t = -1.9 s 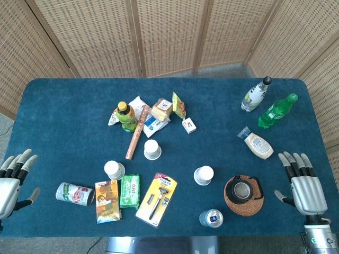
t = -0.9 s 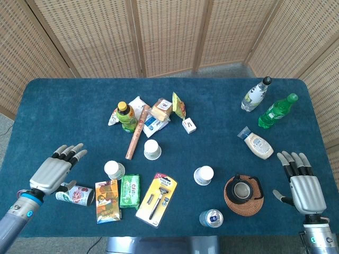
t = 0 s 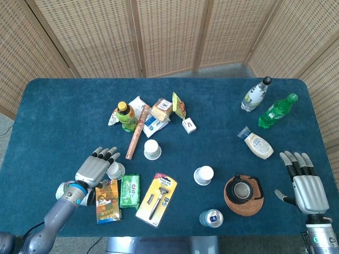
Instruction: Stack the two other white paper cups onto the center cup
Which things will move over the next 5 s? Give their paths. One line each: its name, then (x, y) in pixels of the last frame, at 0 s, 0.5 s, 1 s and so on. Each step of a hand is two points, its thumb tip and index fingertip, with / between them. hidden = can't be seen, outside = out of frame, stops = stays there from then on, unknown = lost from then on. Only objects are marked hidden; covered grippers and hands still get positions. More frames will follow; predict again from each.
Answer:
white paper cup: (114, 170) (114, 170) (117, 168) (123, 158) (142, 145) (148, 144) (150, 145) (151, 146) stops
left robot hand: (107, 181)/(119, 154) (111, 178)/(123, 154) (114, 175)/(124, 155) (118, 166)/(128, 143) (136, 153)/(147, 128) (144, 151)/(155, 128) (146, 152)/(156, 129) (147, 151)/(158, 128) (147, 153)/(160, 126) (130, 164)/(144, 134) (90, 169)/(99, 141)
right robot hand: (275, 190)/(281, 153) (275, 190)/(281, 153) (275, 191)/(280, 154) (274, 192)/(279, 154) (273, 192)/(279, 155) (274, 192)/(279, 154) (274, 192)/(279, 154) (274, 192)/(280, 154) (274, 192)/(278, 154) (272, 193)/(276, 155) (270, 193)/(274, 156)

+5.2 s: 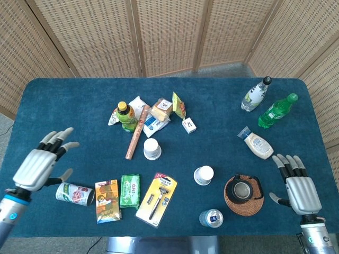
white paper cup: (203, 175) (203, 175) (203, 175) (203, 175) (203, 175) (203, 175) (203, 175) (204, 177) (203, 177) (195, 171) (174, 159)
left robot hand: (71, 170)/(79, 144) (43, 181)/(47, 155) (42, 182)/(46, 155) (40, 182)/(44, 154) (40, 182)/(44, 154) (42, 182)/(46, 154) (42, 182)/(46, 155) (44, 183)/(49, 155) stops
right robot hand: (270, 194)/(273, 156) (269, 193)/(272, 156) (257, 191)/(251, 152) (234, 194)/(216, 156) (212, 192)/(194, 160) (207, 191)/(189, 159) (206, 190)/(190, 159) (206, 186)/(196, 166) (204, 185)/(196, 168) (197, 179)/(188, 162) (177, 167)/(166, 150)

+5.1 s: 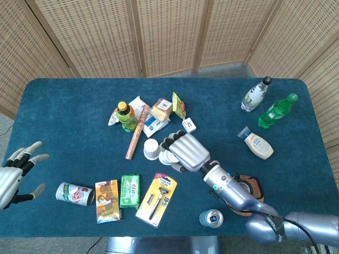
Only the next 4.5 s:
white paper cup: (169, 156) (152, 148) (149, 143) (148, 144) (149, 145) (151, 147) stops
left robot hand: (44, 184)/(49, 156) (43, 184)/(48, 156) (44, 184)/(49, 156) (44, 183)/(49, 156) (44, 184)/(49, 155) (43, 183)/(47, 155) (43, 185)/(48, 157) (44, 190)/(49, 161) (42, 193)/(46, 164) (39, 192)/(43, 164)
right robot hand: (172, 165)/(161, 147) (153, 158)/(141, 140) (151, 153)/(138, 134) (149, 153)/(137, 134) (149, 153)/(134, 132) (151, 153)/(134, 130) (172, 149)/(158, 125) (213, 150)/(206, 124) (248, 162)/(246, 135) (263, 167)/(265, 140)

